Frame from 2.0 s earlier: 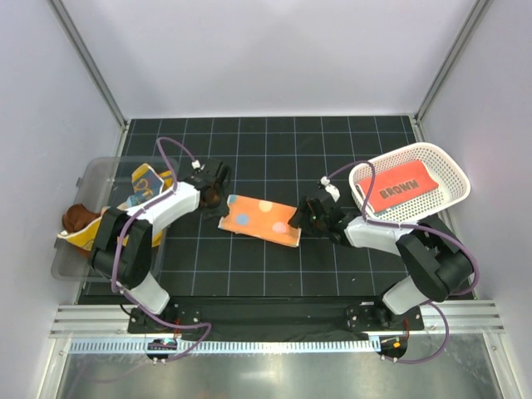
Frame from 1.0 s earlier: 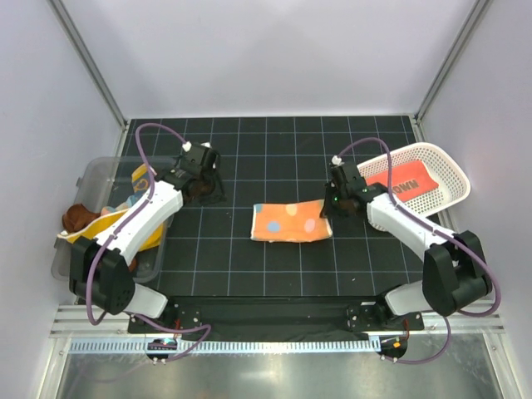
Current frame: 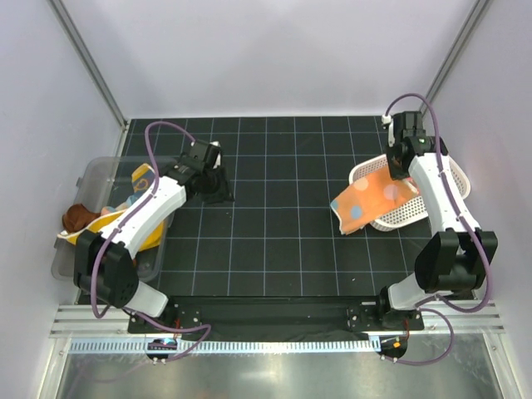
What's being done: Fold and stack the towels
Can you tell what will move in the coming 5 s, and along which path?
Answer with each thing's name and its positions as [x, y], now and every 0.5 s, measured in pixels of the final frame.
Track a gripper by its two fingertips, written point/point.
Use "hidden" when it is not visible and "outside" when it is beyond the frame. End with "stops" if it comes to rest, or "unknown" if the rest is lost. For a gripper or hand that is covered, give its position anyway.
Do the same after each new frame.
orange polka-dot towel: [374, 198] [390, 182] [399, 182] stops
yellow and blue tiger towel: [129, 218] [129, 218] [129, 218] [129, 218] [130, 217] [136, 211] [172, 174] [241, 199] [268, 232] stops
robot's left gripper: [224, 200]/[233, 198] [225, 194]/[234, 192] [227, 189]/[236, 187] [222, 183]/[234, 181] [130, 179]/[148, 169] [130, 218]/[131, 217] [159, 127]/[159, 127] [244, 208]/[244, 208] [234, 209]/[251, 205] [254, 185]/[270, 188] [257, 185]/[270, 188]
robot's right gripper: [401, 176]/[401, 176] [419, 163]/[419, 163] [422, 161]/[422, 161] [412, 155]/[438, 153] [303, 144]/[333, 142] [295, 165]/[323, 162] [298, 161]/[327, 159] [309, 190]/[338, 189] [306, 200]/[322, 202] [312, 220]/[326, 224] [316, 235]/[328, 243]

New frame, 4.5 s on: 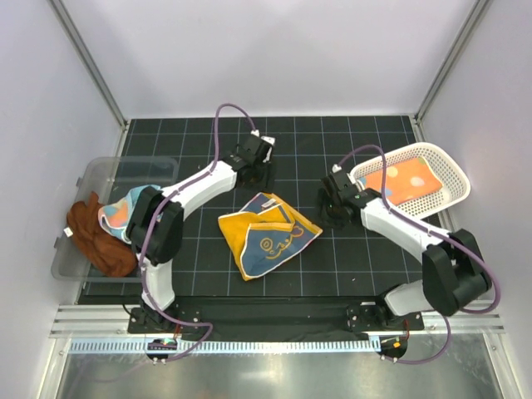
yellow and blue tiger towel: [267, 233] [267, 233] [268, 233] [272, 233] [277, 221] [281, 207] [280, 232] [261, 200] [256, 178] [247, 201] [252, 204]
robot's left gripper: [254, 187]/[270, 190] [258, 186]/[271, 189] [265, 187]/[274, 190] [267, 198]/[267, 198] [257, 172]/[257, 172] [233, 181]/[233, 181] [223, 168]/[223, 168] [214, 122]/[214, 122] [213, 128]/[213, 128] [187, 151]/[187, 151] [202, 118]/[202, 118]
robot's right gripper: [313, 222]/[327, 226] [316, 234]/[328, 242] [313, 226]/[320, 231] [325, 226]/[325, 226] [314, 192]/[315, 192] [328, 191]/[328, 191] [326, 163]/[326, 163] [292, 126]/[292, 126] [289, 125]/[289, 125] [291, 173]/[291, 173] [288, 113]/[288, 113]

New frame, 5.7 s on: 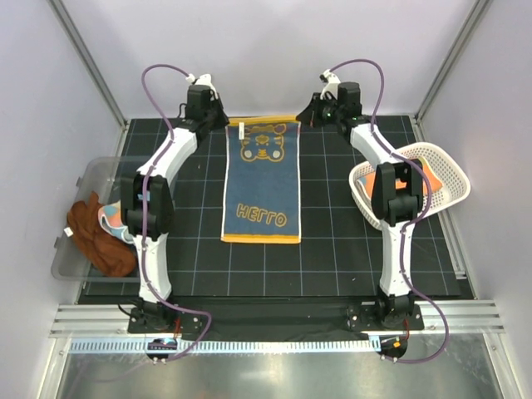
yellow and blue tiger towel: [262, 180] [261, 193] [262, 205] [262, 207] [262, 210] stops
robot's left gripper: [226, 118]/[226, 118] [222, 154]/[222, 154] [222, 188]/[222, 188] [221, 200]/[221, 200] [221, 191]/[221, 191] [222, 219]/[222, 219] [219, 226]/[219, 226] [220, 228]/[220, 227] [214, 208]/[223, 205] [220, 238]/[228, 235] [218, 185]/[229, 181]
robot's right gripper: [296, 117]/[296, 117] [291, 155]/[291, 155] [297, 199]/[298, 199] [298, 206]/[298, 206] [298, 196]/[299, 196] [301, 225]/[301, 225] [297, 231]/[298, 231] [298, 236]/[300, 235] [298, 223]/[305, 222] [295, 232]/[300, 231] [290, 197]/[295, 197]

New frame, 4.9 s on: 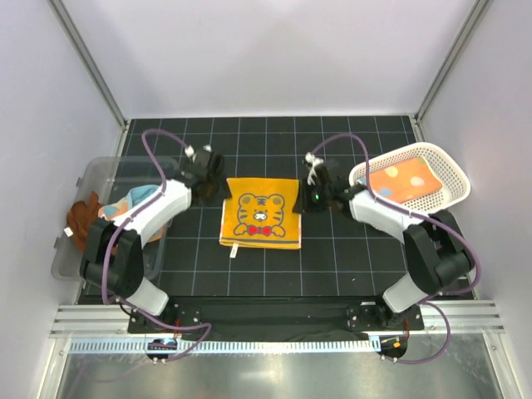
yellow and blue tiger towel: [262, 213] [262, 213] [262, 213] [262, 213] [262, 213] [262, 212] [262, 212] [262, 212] [267, 217] [267, 217] [263, 190]
robot's left gripper: [217, 200]/[229, 196] [230, 183]/[238, 182] [224, 165]/[234, 164] [226, 177]/[236, 178] [227, 178]/[235, 180] [230, 179]/[233, 179] [231, 178]/[233, 179] [232, 179]/[232, 179] [230, 183]/[230, 183] [226, 185]/[226, 185] [227, 154]/[227, 154]
robot's right gripper: [293, 209]/[298, 209] [288, 184]/[293, 184] [294, 180]/[302, 179] [297, 176]/[305, 173] [297, 187]/[302, 186] [296, 184]/[302, 183] [294, 183]/[302, 181] [297, 183]/[297, 183] [305, 183]/[305, 183] [308, 196]/[308, 196] [300, 163]/[300, 163]

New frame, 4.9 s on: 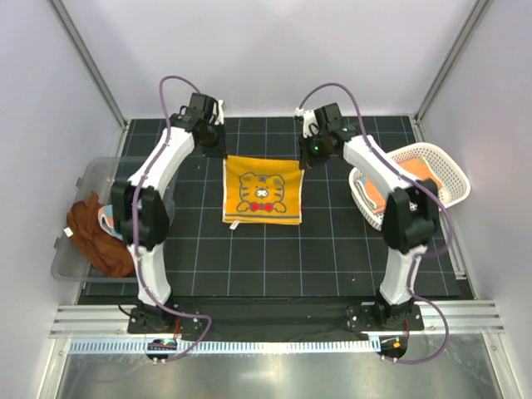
robot's left gripper: [226, 156]/[226, 156] [230, 148]/[230, 148] [229, 157]/[229, 157] [224, 170]/[224, 170] [226, 186]/[226, 186] [228, 196]/[228, 196] [222, 196]/[227, 197] [230, 197]/[235, 196] [222, 201]/[228, 200] [223, 208]/[229, 205] [224, 207]/[229, 205]
robot's right gripper: [301, 166]/[301, 166] [297, 150]/[297, 150] [298, 161]/[298, 161] [296, 177]/[296, 177] [300, 188]/[300, 188] [301, 196]/[301, 196] [301, 197]/[308, 196] [289, 196]/[295, 196] [291, 198]/[301, 199] [294, 198]/[305, 202] [295, 202]/[304, 206]

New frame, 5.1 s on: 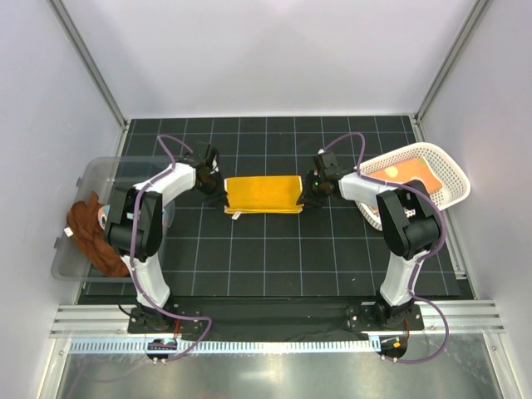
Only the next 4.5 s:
robot's left gripper: [225, 207]/[229, 205] [227, 204]/[227, 204] [225, 199]/[225, 199] [223, 201]/[223, 201] [222, 208]/[222, 208] [221, 213]/[225, 212] [241, 201]/[245, 199] [244, 217]/[247, 216] [242, 195]/[246, 194] [232, 215]/[237, 214]
robot's right gripper: [298, 203]/[303, 205] [299, 203]/[304, 205] [302, 198]/[302, 198] [299, 196]/[302, 197] [300, 201]/[304, 202] [285, 190]/[290, 192] [284, 202]/[288, 204] [263, 202]/[267, 204] [267, 205]/[273, 207] [289, 188]/[304, 191]

